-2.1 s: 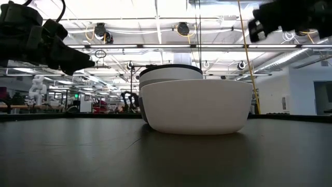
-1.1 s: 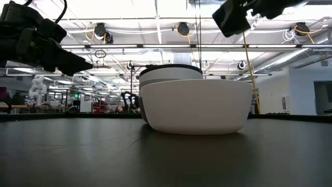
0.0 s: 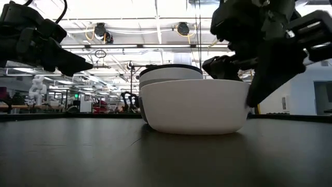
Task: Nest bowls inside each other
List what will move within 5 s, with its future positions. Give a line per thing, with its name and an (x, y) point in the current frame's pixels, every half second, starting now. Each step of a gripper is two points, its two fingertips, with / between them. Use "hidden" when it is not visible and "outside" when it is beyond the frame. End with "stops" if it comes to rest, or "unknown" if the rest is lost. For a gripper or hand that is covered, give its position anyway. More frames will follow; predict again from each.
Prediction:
white bowl: (196, 106) (200, 105) (198, 55) (218, 31) (222, 47) (210, 37) (184, 48) (176, 64) (178, 73) stops
left gripper: (93, 66)/(85, 60) (92, 66)/(85, 60) (92, 66)/(85, 60) (92, 68)/(85, 62) (92, 68)/(85, 62) (92, 70)/(84, 64) (91, 72)/(83, 67) (91, 73)/(83, 68) (90, 74)/(82, 69) stops
right gripper: (250, 106)/(238, 100) (230, 105)/(231, 100) (228, 50)/(230, 46) (237, 21)/(240, 18) (233, 40)/(236, 37) (216, 29)/(219, 27) (189, 40)/(192, 38) (180, 58)/(183, 55) (185, 67)/(187, 64) (184, 70)/(187, 68) (181, 69)/(186, 66)

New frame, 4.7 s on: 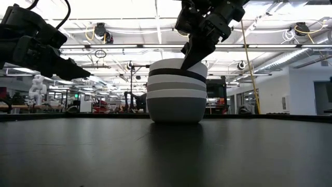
left gripper: (90, 74)/(82, 69) (89, 76)/(81, 72) (89, 76)/(81, 72) (90, 74)/(82, 70) (91, 72)/(83, 67) (92, 69)/(84, 64) (92, 69)/(84, 64) (92, 69)/(84, 64) (93, 65)/(85, 59) (92, 56)/(86, 50) (92, 58)/(86, 53)
right gripper: (182, 70)/(185, 68) (181, 68)/(186, 65) (174, 48)/(179, 46) (182, 51)/(185, 48) (188, 56)/(191, 52) (193, 63)/(196, 62) (194, 66)/(197, 66) (195, 68)/(198, 67) (197, 62)/(201, 60) (220, 51)/(225, 45) (236, 53)/(242, 46)

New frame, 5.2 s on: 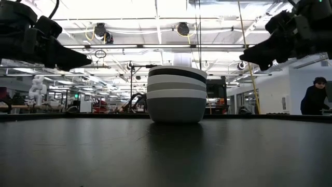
left gripper: (92, 61)/(86, 56) (90, 68)/(85, 65) (91, 67)/(86, 66) (89, 63)/(82, 61) (89, 68)/(82, 67) (90, 69)/(83, 67) (91, 68)/(83, 66) (90, 69)/(83, 67) (89, 69)/(81, 66) (88, 63)/(79, 58) (86, 60)/(77, 54)
right gripper: (239, 57)/(244, 51) (242, 69)/(247, 66) (245, 79)/(248, 76) (248, 73)/(254, 70) (246, 73)/(253, 70) (243, 71)/(248, 68) (238, 68)/(244, 64) (239, 64)/(244, 60) (247, 56)/(252, 52) (255, 46)/(261, 42) (259, 42)/(265, 38)

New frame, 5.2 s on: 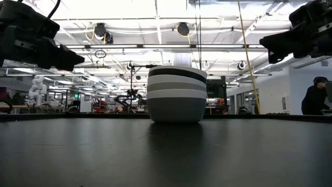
left gripper: (85, 60)/(76, 54) (80, 48)/(73, 46) (72, 38)/(68, 40) stops
right gripper: (260, 42)/(265, 38) (264, 39)/(268, 40) (269, 36)/(272, 42) stops

